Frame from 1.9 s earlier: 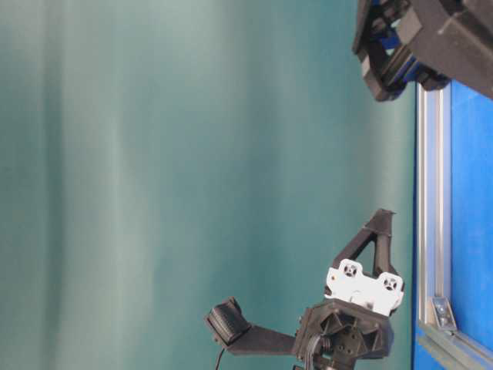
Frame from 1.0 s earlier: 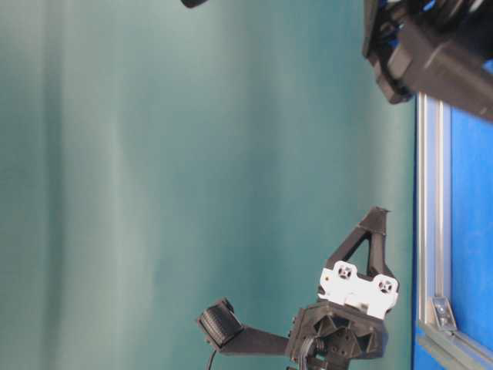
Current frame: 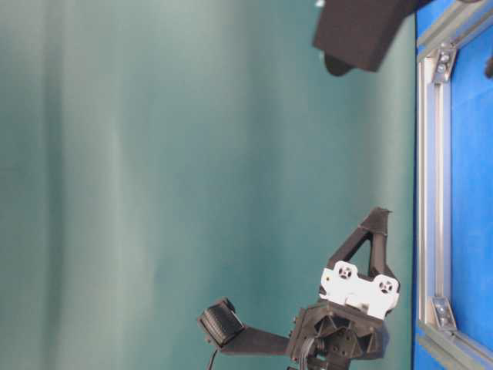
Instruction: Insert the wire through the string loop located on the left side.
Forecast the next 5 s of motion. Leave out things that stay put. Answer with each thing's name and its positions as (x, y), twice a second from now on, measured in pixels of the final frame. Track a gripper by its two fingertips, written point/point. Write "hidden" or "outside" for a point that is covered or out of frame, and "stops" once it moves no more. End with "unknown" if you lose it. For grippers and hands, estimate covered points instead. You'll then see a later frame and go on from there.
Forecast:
black USB wire: hidden hidden hidden hidden hidden hidden hidden hidden (478, 220) (490, 297) hidden

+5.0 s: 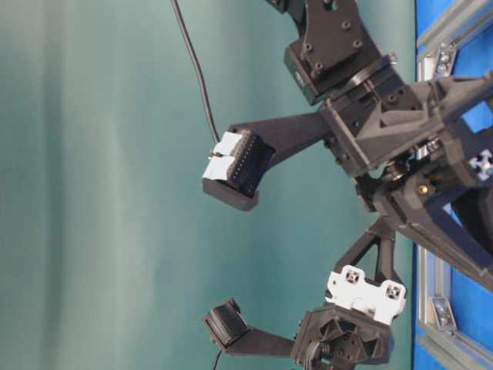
left gripper: (393, 214)/(389, 213) (393, 214)/(389, 213) (393, 214)/(389, 213) (393, 214)/(389, 213) (393, 214)/(389, 213) (393, 214)/(389, 213) (393, 214)/(389, 213) (391, 234)/(387, 233) (397, 323)/(393, 322) (400, 361)/(396, 360) outside

